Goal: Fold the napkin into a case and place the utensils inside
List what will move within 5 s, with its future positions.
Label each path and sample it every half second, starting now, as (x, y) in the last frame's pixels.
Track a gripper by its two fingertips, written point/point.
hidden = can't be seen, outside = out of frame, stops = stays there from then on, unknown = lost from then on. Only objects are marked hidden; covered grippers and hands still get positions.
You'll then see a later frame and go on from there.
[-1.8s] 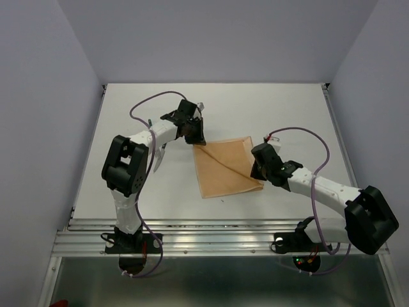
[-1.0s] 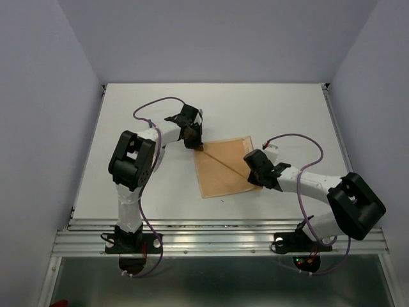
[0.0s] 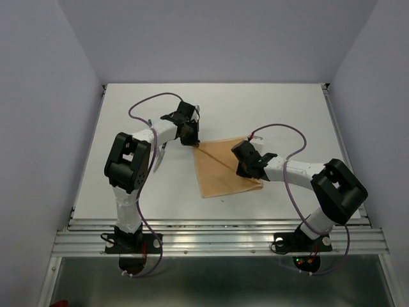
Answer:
robot's left gripper: (199, 145)/(199, 145) (197, 143)/(197, 143) (197, 136)/(197, 136) (209, 149)/(209, 149) (210, 154)/(210, 154) (204, 146)/(204, 146) (199, 133)/(199, 133) (196, 139)/(196, 139) (198, 138)/(198, 138) stops
robot's right gripper: (241, 171)/(241, 171) (250, 171)/(251, 171) (253, 172)/(254, 172) (255, 166)/(255, 166) (258, 175)/(258, 175) (253, 167)/(253, 167) (255, 170)/(255, 170) (266, 173)/(266, 173) (260, 172)/(260, 172) (258, 183)/(258, 183) (254, 190)/(254, 190)

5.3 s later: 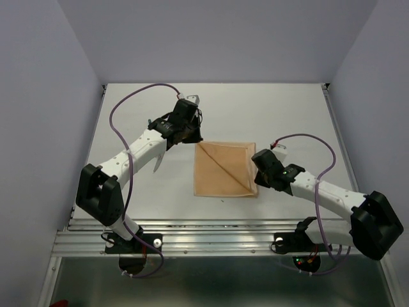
robot's right gripper: (258, 178)/(260, 178) (251, 149)/(257, 151) (243, 146)/(249, 147) (246, 148)/(247, 148) (248, 145)/(248, 145) (244, 142)/(253, 143) (249, 165)/(249, 165) (249, 185)/(249, 185) (252, 185)/(252, 185) (254, 190)/(254, 190) (262, 183)/(262, 183)

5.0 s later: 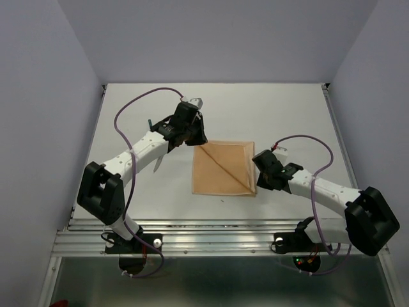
orange cloth napkin: (224, 168) (218, 166) (213, 165) stops
robot's left gripper: (207, 141)/(207, 141) (206, 141)/(206, 141) (206, 141)/(206, 141) (207, 165)/(207, 165) (207, 163)/(207, 163) (207, 163)/(207, 163) (207, 163)/(207, 163) (208, 163)/(208, 163) (210, 158)/(210, 158) (210, 159)/(211, 159) (218, 168)/(222, 168)
robot's right gripper: (262, 183)/(262, 183) (253, 187)/(253, 187) (239, 182)/(239, 182) (245, 154)/(248, 154) (240, 153)/(245, 154) (238, 151)/(242, 152) (240, 150)/(240, 150) (240, 147)/(240, 147) (241, 147)/(241, 147) (240, 149)/(244, 150) (251, 144)/(262, 147)

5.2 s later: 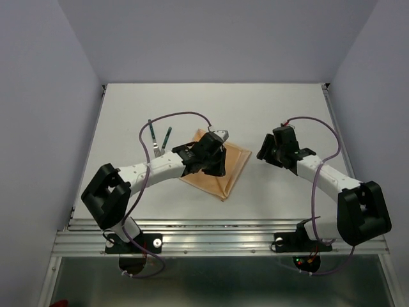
robot's left gripper: (221, 172)/(225, 173) (223, 181)/(234, 186) (224, 183)/(234, 188) (225, 184)/(233, 189) (229, 182)/(239, 190) (227, 181)/(236, 188) (228, 185)/(233, 189) (232, 183)/(232, 183) (228, 186)/(228, 186) (229, 186)/(229, 186) (224, 184)/(233, 191)
robot's right gripper: (258, 155)/(269, 159) (260, 164)/(272, 169) (259, 164)/(271, 169) (259, 164)/(271, 170) (259, 165)/(271, 170) (259, 164)/(271, 170) (259, 165)/(271, 171) (258, 165)/(271, 171) (244, 163)/(255, 169) (238, 159)/(247, 166) (240, 157)/(248, 164)

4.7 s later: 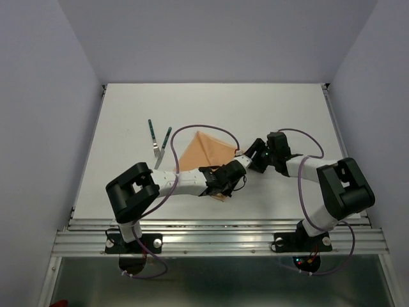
robot's left gripper: (229, 187)/(229, 187) (223, 184)/(232, 190) (212, 166)/(223, 170) (209, 167)/(219, 170) (209, 168)/(219, 171) (211, 169)/(220, 173) (210, 169)/(220, 172) (212, 171)/(221, 174) (218, 173)/(220, 174) (222, 155)/(222, 155) (232, 157)/(232, 157)
robot's right gripper: (238, 158)/(246, 165) (246, 156)/(255, 163) (238, 147)/(245, 149) (237, 151)/(244, 154) (241, 153)/(241, 153) (241, 151)/(241, 151) (242, 154)/(242, 154) (240, 145)/(252, 150) (238, 157)/(249, 163) stops

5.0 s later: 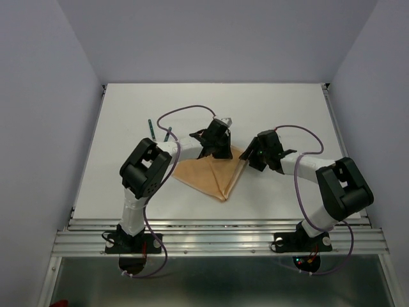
robot's left gripper: (232, 157)/(232, 157) (233, 159)/(233, 159) (234, 160)/(234, 160) (227, 158)/(232, 160) (221, 175)/(236, 182) (225, 185)/(238, 192) (227, 188)/(234, 192) (232, 188)/(232, 188) (228, 189)/(228, 189) (231, 188)/(231, 188) (231, 186)/(231, 186)
robot's right gripper: (240, 157)/(249, 163) (239, 155)/(244, 160) (242, 160)/(242, 160) (242, 160)/(242, 160) (242, 160)/(242, 160) (242, 160)/(242, 160) (243, 160)/(243, 160) (247, 162)/(247, 162) (246, 161)/(256, 170) (245, 167)/(251, 173) (246, 166)/(246, 166)

